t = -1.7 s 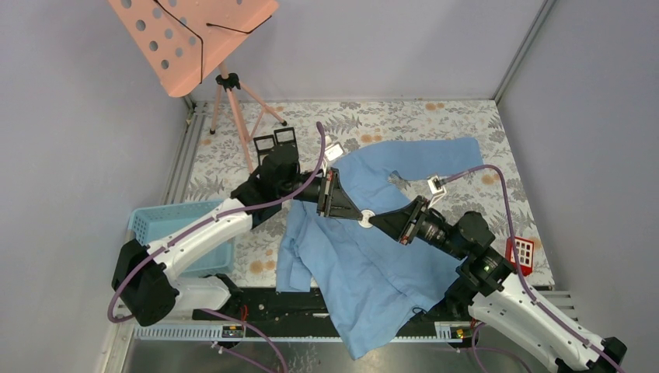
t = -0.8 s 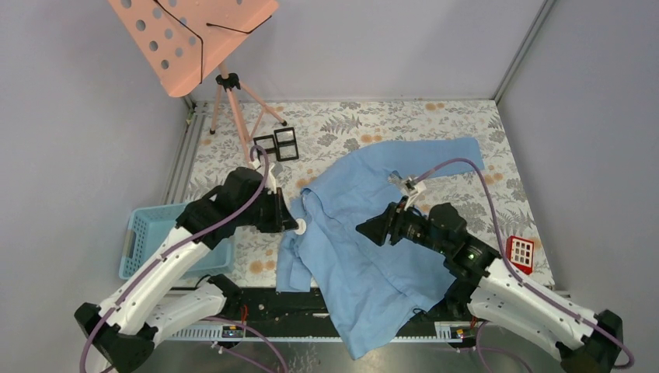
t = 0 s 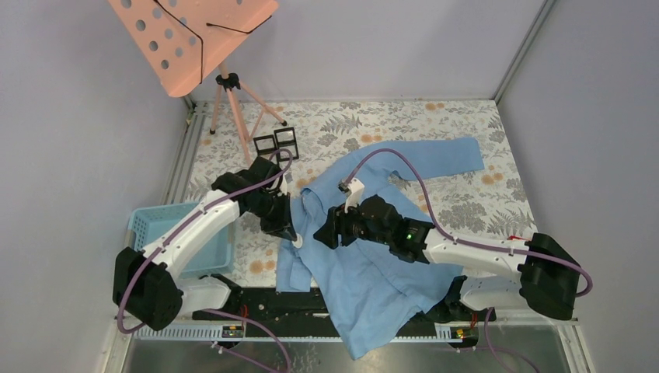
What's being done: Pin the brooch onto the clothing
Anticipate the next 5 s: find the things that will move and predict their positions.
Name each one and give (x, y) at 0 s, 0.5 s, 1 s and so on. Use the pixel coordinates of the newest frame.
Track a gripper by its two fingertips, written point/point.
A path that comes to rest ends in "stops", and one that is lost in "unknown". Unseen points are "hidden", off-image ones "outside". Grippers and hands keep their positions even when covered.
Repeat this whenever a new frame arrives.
round white brooch: (298, 241) (300, 232) (302, 222) (304, 221) (307, 219) (309, 219) (311, 221) (310, 223) (310, 225) (312, 227) (314, 229)
robot's left gripper: (295, 238)/(295, 238) (296, 230)/(297, 229) (299, 219)/(300, 219) (302, 216)/(303, 216) (304, 216)/(305, 216) (305, 216)/(306, 216) (308, 218)/(309, 218) (307, 219)/(308, 219) (307, 222)/(308, 222) (309, 227)/(310, 227) (312, 226)/(313, 226)
robot's right gripper: (314, 235)/(326, 227) (313, 230)/(324, 225) (313, 227)/(314, 227) (315, 225)/(315, 225) (315, 227)/(315, 227) (316, 228)/(316, 228) (321, 228)/(321, 228) (328, 225)/(328, 225) (337, 226)/(337, 226) (333, 233)/(333, 233) (324, 236)/(324, 236)

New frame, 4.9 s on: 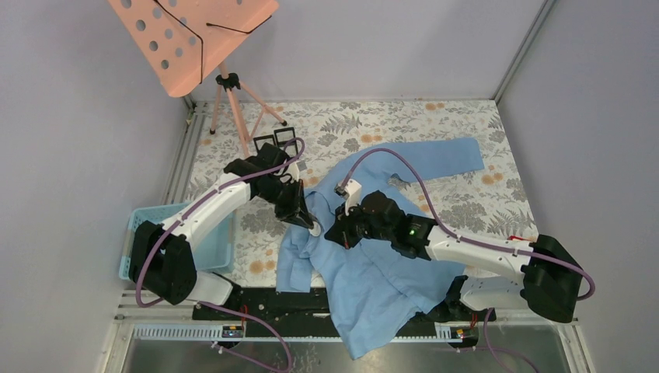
round white brooch: (314, 229) (313, 231) (312, 233) (313, 234) (314, 236) (315, 239) (317, 242) (319, 242) stops
robot's left gripper: (312, 226)/(313, 226) (313, 227)/(314, 227) (313, 230)/(313, 229) (313, 230)/(314, 229) (313, 232)/(313, 232) (313, 234)/(313, 234) (315, 239)/(316, 239) (316, 240)/(317, 240) (320, 238)/(321, 237) (321, 232)/(322, 232) (322, 232)/(322, 232)

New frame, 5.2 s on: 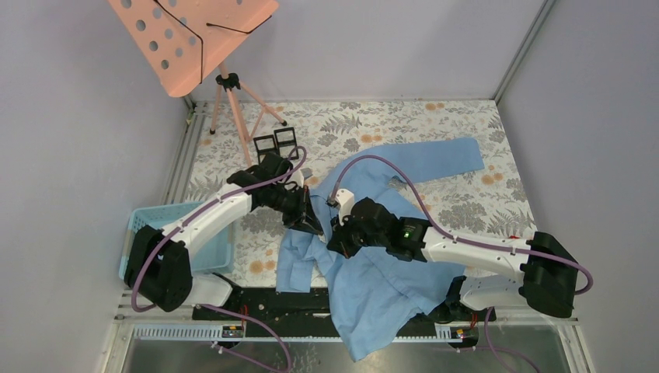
robot's right gripper: (328, 246)/(328, 246) (328, 247)/(328, 247) (328, 247)/(328, 247) (330, 241)/(330, 241) (328, 243)/(328, 243) (327, 245)/(327, 245) (329, 246)/(333, 242) (336, 236)/(349, 227) (328, 246)/(336, 238) (330, 242)/(333, 239) (331, 242)/(331, 242)

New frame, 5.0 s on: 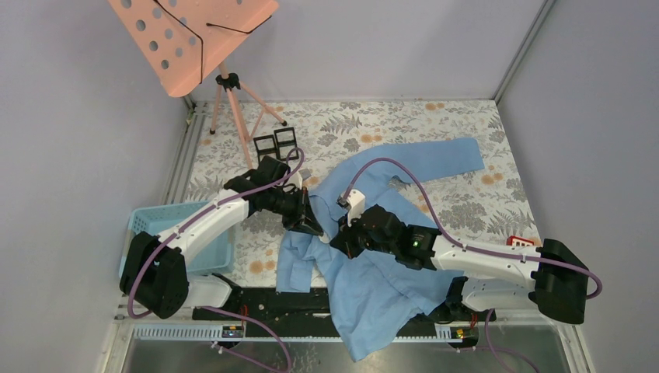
round white brooch: (324, 238) (324, 238) (324, 237) (325, 236) (325, 235) (324, 238) (320, 238) (326, 263) (332, 272) (342, 251) (353, 228)
robot's left gripper: (322, 233)/(323, 233) (324, 234)/(324, 234) (324, 233)/(324, 233) (323, 232)/(324, 232) (323, 233)/(324, 232) (322, 235)/(323, 235) (317, 235)/(318, 235) (324, 262)/(324, 262) (330, 267)/(330, 268) (328, 260)/(335, 274) (327, 209)/(338, 232)
robot's right gripper: (331, 243)/(331, 243) (326, 246)/(326, 246) (326, 247)/(326, 247) (327, 246)/(327, 246) (330, 246)/(330, 246) (332, 246)/(332, 246) (336, 246)/(351, 234) (333, 261)/(339, 251) (333, 268)/(335, 264) (334, 265)/(334, 265) (358, 225)/(358, 225)

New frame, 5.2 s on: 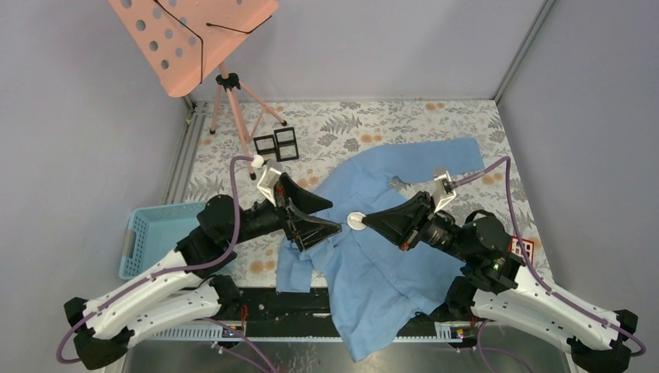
round white brooch: (356, 221) (357, 217) (357, 216) (357, 216) (355, 216) (338, 219) (312, 223) (310, 234) (311, 246) hidden hidden
robot's left gripper: (334, 203)/(343, 226) (356, 215)/(359, 229) (358, 216)/(360, 227) (360, 218)/(361, 223) (361, 222)/(361, 223) (341, 214)/(342, 215) (298, 228)/(299, 228) (296, 251)/(297, 251) (310, 253)/(311, 254) (315, 252)/(316, 252) (321, 250)/(322, 250)
robot's right gripper: (362, 217)/(362, 217) (365, 212)/(365, 212) (363, 212)/(363, 212) (361, 212)/(361, 212) (362, 214)/(362, 214) (368, 223)/(372, 210) (342, 230)/(355, 222) (328, 246)/(341, 239) (328, 243)/(333, 241) (330, 244)/(330, 244) (326, 250)/(326, 250)

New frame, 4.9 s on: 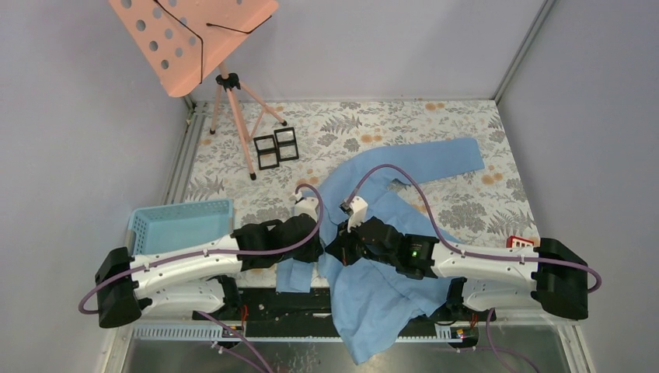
robot's right gripper: (326, 248)/(326, 248) (323, 253)/(323, 253) (322, 254)/(322, 254) (321, 255)/(321, 255) (323, 253)/(323, 253) (327, 251)/(327, 251) (326, 260)/(326, 260) (324, 263)/(324, 263) (321, 262)/(321, 262) (317, 262)/(317, 262) (321, 267)/(321, 267)

